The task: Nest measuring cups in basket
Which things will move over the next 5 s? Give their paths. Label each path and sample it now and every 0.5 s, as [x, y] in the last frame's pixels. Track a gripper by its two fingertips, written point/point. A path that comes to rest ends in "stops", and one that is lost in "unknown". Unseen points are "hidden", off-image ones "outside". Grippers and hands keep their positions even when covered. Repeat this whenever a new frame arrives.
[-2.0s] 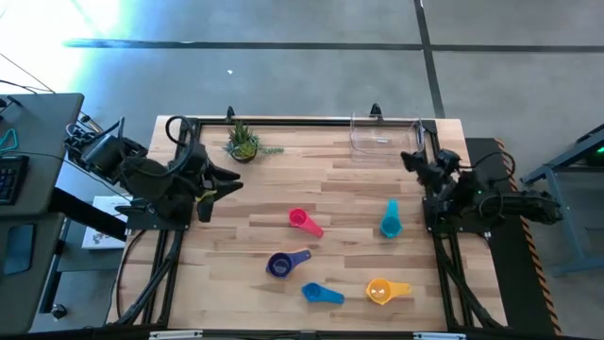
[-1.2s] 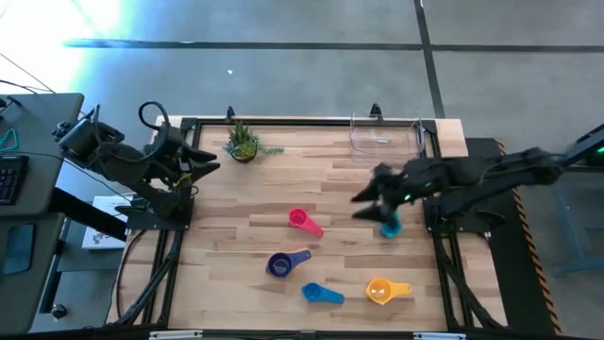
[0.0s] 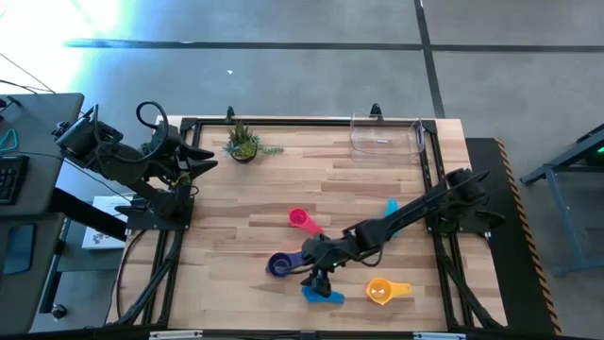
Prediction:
yellow measuring cup: [386, 291] [386, 291] [386, 291] [386, 291] [386, 291] [386, 291] [386, 291] [386, 291] [384, 288] [372, 280] [335, 258]
robot's left gripper: [215, 156]/[218, 163] [215, 156]/[218, 163] [215, 156]/[218, 163] [215, 156]/[218, 163] [215, 157]/[218, 164] [217, 160]/[220, 167] [220, 163]/[223, 169] [223, 164]/[226, 171] stops
robot's right gripper: [301, 284]/[303, 266] [303, 284]/[305, 267] [301, 277]/[305, 261] [316, 278]/[320, 261] [354, 275]/[357, 256] [377, 282]/[376, 262] [380, 288]/[379, 268] [382, 286]/[381, 270] [377, 278]/[377, 275] [364, 276]/[364, 276] [327, 244]/[327, 243]

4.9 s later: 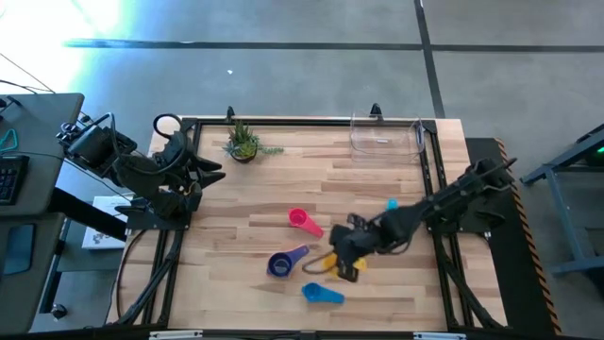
yellow measuring cup: [342, 264] [308, 234] [290, 218] [287, 229] [286, 247] [286, 258] [286, 260] stops
robot's right gripper: [334, 251]/[334, 251] [299, 219]/[299, 219] [284, 204]/[284, 204] [274, 210]/[274, 210] [273, 243]/[273, 243] [276, 251]/[276, 251] [274, 254]/[274, 254] [278, 252]/[278, 252] [278, 254]/[278, 253] [277, 257]/[276, 254] [280, 259]/[278, 254]

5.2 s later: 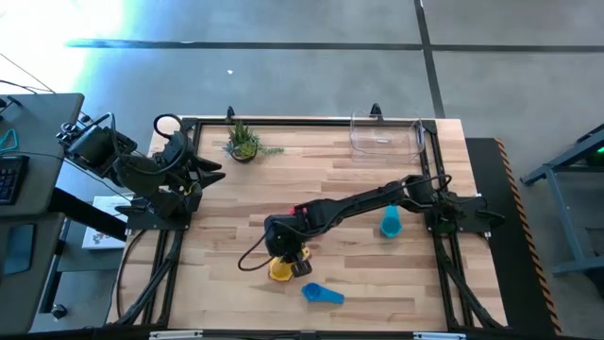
robot's right gripper: [281, 261]/[280, 256] [280, 257]/[279, 252] [286, 256]/[286, 250] [290, 256]/[290, 250] [294, 237]/[294, 231] [298, 245]/[298, 240] [302, 251]/[302, 245] [300, 244]/[300, 239] [308, 228]/[309, 222] [323, 217]/[324, 211] [327, 195]/[327, 189]

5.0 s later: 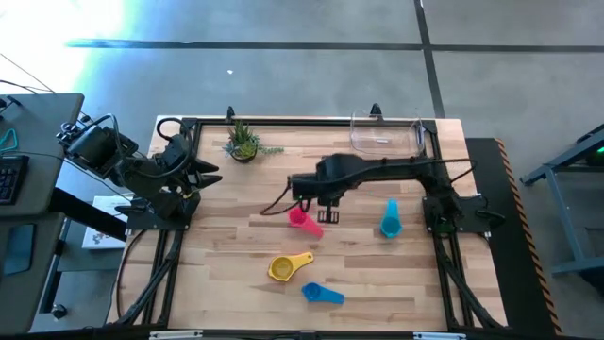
teal measuring cup: [391, 221] [391, 221] [391, 221] [391, 221] [391, 221] [391, 221] [391, 221] [390, 222] [389, 224] [383, 226] [368, 227]
robot's left gripper: [219, 170]/[222, 177] [219, 170]/[222, 177] [219, 167]/[222, 175] [219, 164]/[223, 171] [219, 160]/[223, 166] stops
robot's right gripper: [327, 195]/[327, 189] [340, 171]/[341, 165] [369, 177]/[370, 171] [387, 198]/[386, 193] [386, 212]/[383, 207] [382, 219]/[379, 214] [384, 226]/[379, 221] [384, 225]/[380, 221] [384, 225]/[380, 221] [382, 224]/[382, 223] [367, 222]/[367, 222]

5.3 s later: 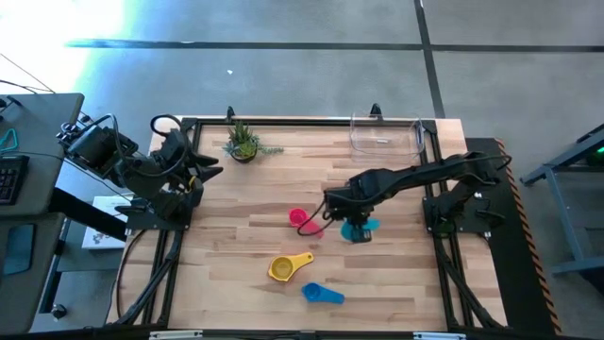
teal measuring cup: [359, 229] [327, 225] [296, 221] [280, 231] [277, 238] [285, 251] [290, 265] stops
robot's right gripper: [351, 221]/[351, 221] [324, 216]/[324, 216] [297, 211]/[297, 211] [282, 221]/[282, 221] [278, 229]/[278, 229] [283, 242]/[283, 242] [286, 256]/[286, 256] [284, 258]/[284, 258] [287, 260]/[287, 260] [285, 260]/[285, 256] [293, 260]/[294, 257]

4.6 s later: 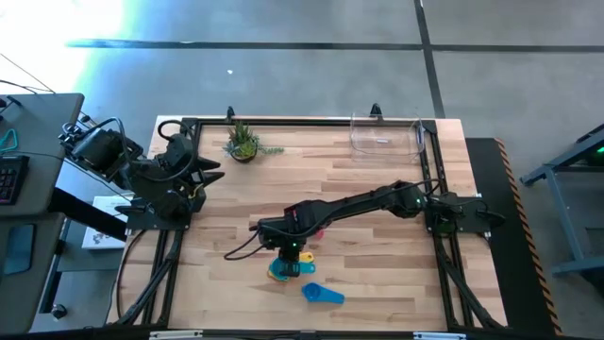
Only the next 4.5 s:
robot's right gripper: [284, 259]/[285, 255] [301, 263]/[302, 260] [320, 284]/[320, 280] [308, 290]/[308, 287] [309, 280]/[309, 276] [308, 269]/[309, 266] [309, 272]/[310, 269] [308, 271]/[309, 267] [312, 250]/[312, 247] [318, 203]/[318, 199]

